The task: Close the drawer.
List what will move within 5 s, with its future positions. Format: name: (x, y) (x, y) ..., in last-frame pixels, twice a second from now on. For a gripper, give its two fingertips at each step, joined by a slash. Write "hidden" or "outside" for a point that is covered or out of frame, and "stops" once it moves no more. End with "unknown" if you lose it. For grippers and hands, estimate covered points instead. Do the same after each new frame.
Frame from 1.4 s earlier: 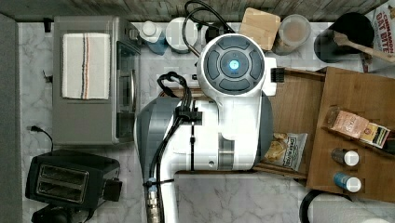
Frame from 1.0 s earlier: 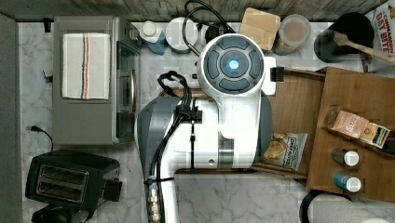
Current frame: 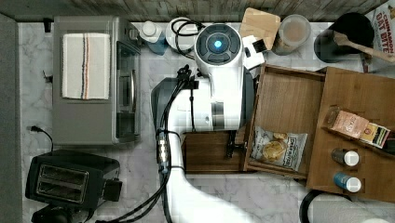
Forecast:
wooden drawer with black handle: (286, 121) (286, 121) (286, 121) (286, 121) (286, 121) (305, 124) (325, 127) (342, 130) (346, 131) stops
gripper: (228, 82)/(222, 80) (229, 91)/(224, 89) (224, 88)/(219, 87) (225, 101)/(220, 100) (229, 109)/(224, 108) (244, 109)/(239, 108) (269, 111)/(264, 111) (298, 116)/(292, 114) stops

